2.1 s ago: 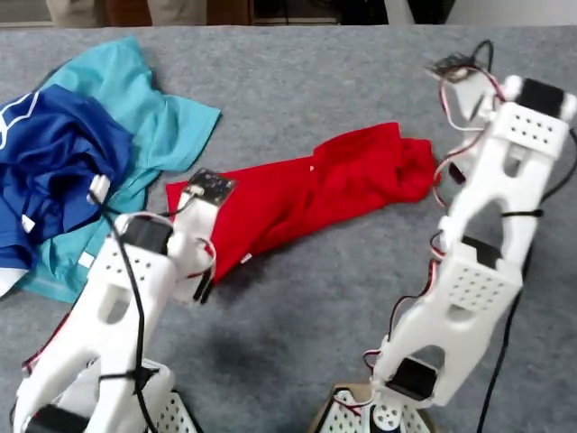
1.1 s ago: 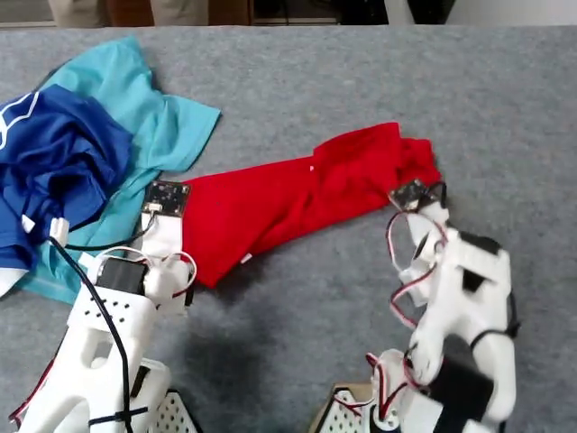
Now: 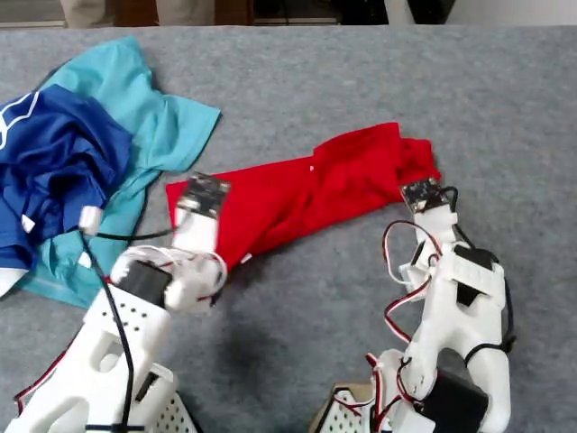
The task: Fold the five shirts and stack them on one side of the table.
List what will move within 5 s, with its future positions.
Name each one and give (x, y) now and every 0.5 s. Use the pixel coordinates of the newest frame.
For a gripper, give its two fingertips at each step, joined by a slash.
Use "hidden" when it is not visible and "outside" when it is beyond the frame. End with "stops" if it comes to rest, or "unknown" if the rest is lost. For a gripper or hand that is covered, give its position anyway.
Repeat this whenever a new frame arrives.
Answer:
red t-shirt: (296, 198) (296, 198) (296, 198) (296, 198) (296, 198) (294, 200) (294, 220) (299, 268) (292, 270) stops
left gripper: (202, 291)/(210, 293) (208, 289)/(225, 294) (204, 287)/(216, 290) (201, 284)/(229, 292) (204, 284)/(211, 286) (199, 261)/(207, 262) (156, 165)/(166, 168) (181, 244)/(189, 249) (147, 280)/(159, 283) (141, 287)/(152, 290) (141, 287)/(152, 290)
right gripper: (417, 283)/(425, 281) (417, 273)/(425, 272) (417, 273)/(425, 272) (417, 273)/(425, 272) (417, 273)/(425, 272) (425, 268)/(433, 266) (465, 207)/(475, 205) (422, 177)/(435, 173) (302, 207)/(318, 198) (271, 224)/(288, 214) (272, 231)/(282, 224)

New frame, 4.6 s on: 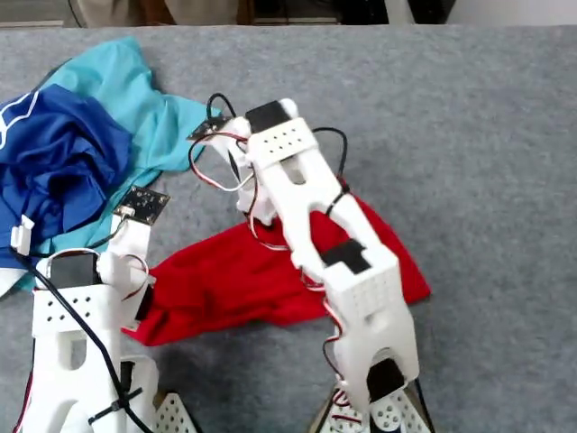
red t-shirt: (290, 271) (290, 271) (283, 262) (274, 252) (295, 231) (361, 194) (412, 184) (422, 217) (410, 241) stops
left gripper: (141, 287)/(152, 290) (141, 287)/(152, 290) (141, 287)/(153, 290) (141, 287)/(153, 290) (130, 277)/(143, 281) (104, 253)/(117, 256) (111, 234)/(126, 237) (189, 246)/(205, 250) (282, 252)/(301, 256) (332, 223)/(351, 229) (347, 213)/(365, 219)
right gripper: (269, 227)/(287, 216) (272, 232)/(281, 226) (273, 211)/(281, 206) (274, 183)/(281, 179) (327, 140)/(334, 136) (458, 73)/(467, 70) (541, 39)/(550, 37) (540, 104)/(548, 102) (507, 232)/(514, 232) (493, 253)/(500, 253) (492, 252)/(499, 252)

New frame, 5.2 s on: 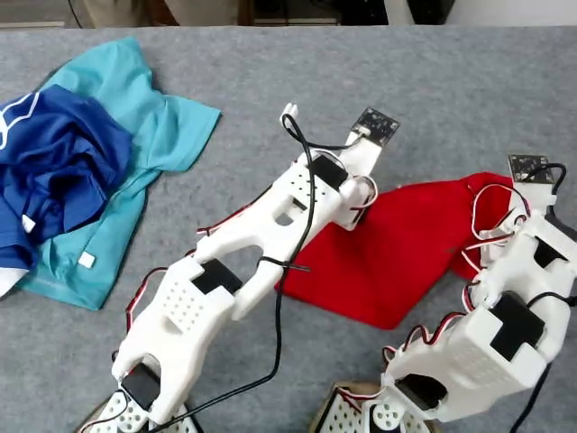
left gripper: (345, 212)/(362, 218) (357, 229)/(365, 234) (349, 217)/(362, 221) (349, 213)/(364, 218) (360, 222)/(375, 227) (371, 231)/(386, 236) (373, 231)/(388, 237) (373, 230)/(388, 236) (374, 236)/(381, 240) (375, 237)/(381, 241) (379, 222)/(385, 226)

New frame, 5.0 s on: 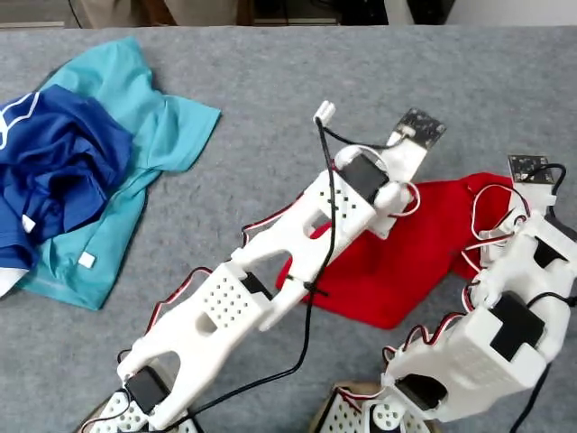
red t-shirt: (410, 242) (417, 218) (406, 203) (413, 186) (366, 190) (370, 244) (349, 179) (341, 165) (341, 184) (341, 200) (341, 207)
left gripper: (379, 222)/(385, 226) (375, 192)/(382, 196) (332, 156)/(340, 159) (307, 140)/(316, 144) (152, 171)/(164, 183) (78, 193)/(93, 209) (160, 112)/(170, 118) (199, 101)/(207, 104) (208, 138)/(216, 140) (216, 184)/(224, 186) (213, 216)/(220, 219)
right gripper: (492, 252)/(499, 252) (492, 252)/(499, 252) (492, 252)/(499, 252) (509, 115)/(518, 114) outside outside (463, 14)/(472, 13) (457, 37)/(465, 35) (448, 75)/(455, 72) (444, 110)/(452, 107) (448, 163)/(455, 160)

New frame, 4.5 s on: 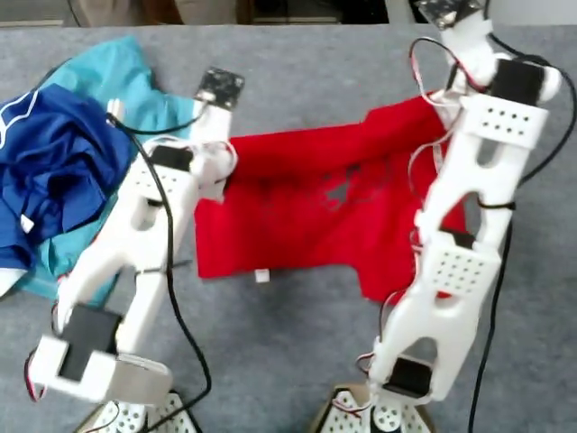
red t-shirt: (341, 200) (341, 207) (341, 214) (341, 220) (341, 223) (341, 226) (341, 228) (341, 228) (341, 226) (342, 219) (342, 217)
left gripper: (216, 184)/(224, 186) (213, 216)/(220, 219) (210, 249)/(217, 252) (204, 269)/(211, 273) (203, 275)/(211, 278) (201, 271)/(210, 274) (193, 250)/(204, 252) (200, 219)/(210, 221) (204, 192)/(213, 193) (206, 171)/(215, 172) (205, 156)/(218, 157)
right gripper: (444, 110)/(452, 107) (448, 163)/(455, 160) (451, 216)/(458, 212) (456, 255)/(464, 252) (459, 277)/(466, 273) (459, 290)/(466, 286) (459, 289)/(467, 285) (444, 235)/(454, 232) (441, 183)/(450, 181) (455, 173)/(464, 171) (470, 168)/(482, 164)

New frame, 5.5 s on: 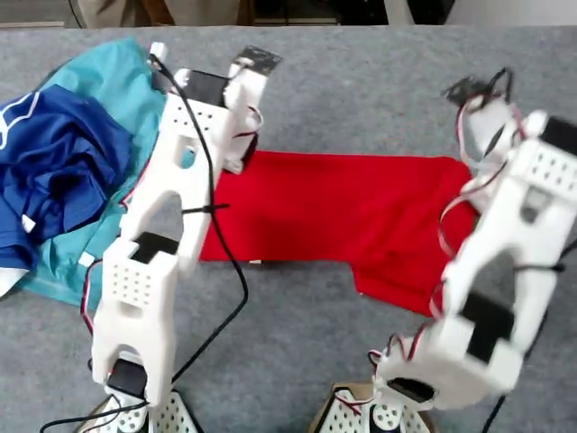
left gripper: (232, 164)/(247, 165) (242, 204)/(257, 207) (221, 265)/(236, 268) (214, 268)/(226, 271) stops
right gripper: (472, 203)/(483, 198) (434, 259)/(445, 252) (423, 266)/(434, 259) (414, 292)/(426, 285) (414, 292)/(425, 282) (412, 288)/(423, 278) (409, 289)/(419, 280) (409, 296)/(418, 288) (418, 294)/(425, 284) (415, 303)/(421, 294) (411, 304)/(416, 296)

